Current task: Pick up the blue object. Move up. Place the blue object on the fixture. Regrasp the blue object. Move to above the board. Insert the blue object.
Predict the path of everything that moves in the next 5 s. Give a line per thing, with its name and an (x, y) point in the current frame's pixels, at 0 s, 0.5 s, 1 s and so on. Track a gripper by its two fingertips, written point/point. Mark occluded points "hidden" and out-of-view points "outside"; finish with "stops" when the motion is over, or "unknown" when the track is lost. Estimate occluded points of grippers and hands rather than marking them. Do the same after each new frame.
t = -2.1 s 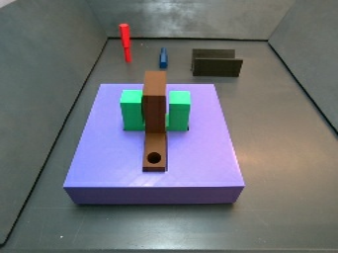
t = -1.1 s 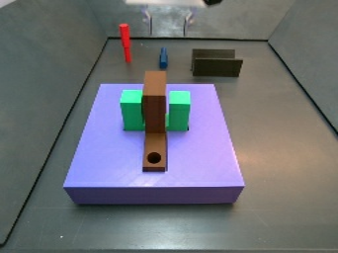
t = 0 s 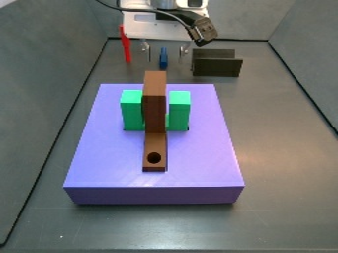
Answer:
blue hexagonal peg: (164, 58) (164, 58) (164, 58) (164, 58) (165, 58) (164, 59) (165, 57) (164, 48) (170, 40) (184, 35) (198, 29)
gripper: (179, 62)/(150, 61) (178, 66)/(149, 64) (178, 66)/(149, 64) (169, 65)/(156, 64) (170, 66)/(157, 65) (171, 66)/(158, 65) (172, 63)/(159, 62) (170, 49)/(156, 48) (175, 48)/(161, 47) (192, 35)/(177, 35) (205, 28)/(189, 28)

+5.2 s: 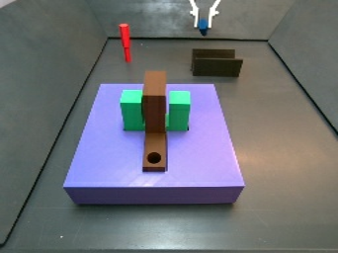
blue hexagonal peg: (203, 27) (210, 35) (215, 42) (217, 49) (219, 52) (220, 52) (218, 52) (216, 52) stops
gripper: (211, 27)/(195, 27) (223, 32)/(206, 33) (220, 47)/(205, 46) (224, 52)/(208, 52) (228, 53)/(212, 53) (228, 52)/(212, 53) (227, 53)/(211, 53) (225, 51)/(209, 52) (233, 52)/(199, 54) (240, 30)/(203, 31) (244, 20)/(206, 20)

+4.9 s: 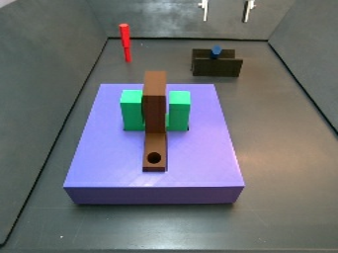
gripper: (244, 20)/(206, 20) (244, 18)/(207, 19) (249, 22)/(211, 22) (240, 34)/(204, 31) (237, 36)/(201, 36) (235, 48)/(201, 50) (233, 51)/(199, 55) (229, 53)/(196, 58) (230, 53)/(197, 57) (222, 54)/(207, 55) (222, 53)/(207, 55)

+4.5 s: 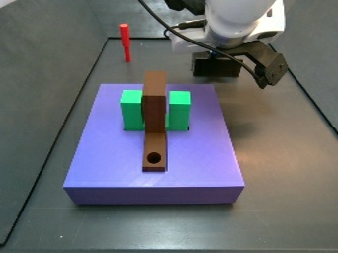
gripper: (222, 54)/(207, 55) (222, 53)/(207, 55) (222, 54)/(207, 55) (220, 53)/(205, 55) outside outside outside outside outside outside outside

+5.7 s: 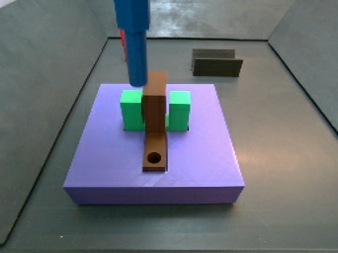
blue hexagonal peg: (134, 24) (157, 53) (144, 94) (143, 117) (153, 121) (157, 123) (150, 125) (149, 126) (154, 126) (155, 127) (158, 132)
gripper: outside (188, 29)/(133, 33) (163, 83)/(122, 86) (161, 112)/(124, 113) (178, 119)/(144, 120) (175, 118)/(141, 118) (165, 120)/(131, 120) (164, 122)/(129, 122) (173, 120)/(138, 120) (171, 121)/(137, 122) (176, 127)/(143, 127)

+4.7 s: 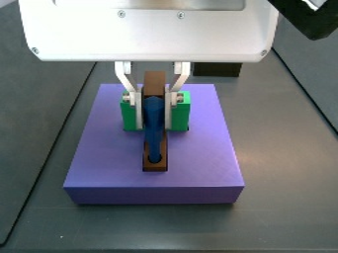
blue hexagonal peg: (154, 128) (160, 134) (160, 138) (160, 140) (161, 137) (161, 136) (162, 134) (161, 132) (158, 136) (158, 140) (158, 135)
gripper: (171, 122)/(137, 123) (176, 132)/(145, 132) (177, 138)/(146, 138) (177, 141)/(145, 141) (177, 134)/(147, 134) (177, 134)/(147, 135) (180, 128)/(149, 129) (178, 128)/(147, 130) (175, 132)/(145, 136) (175, 139)/(144, 143) (174, 130)/(144, 134)

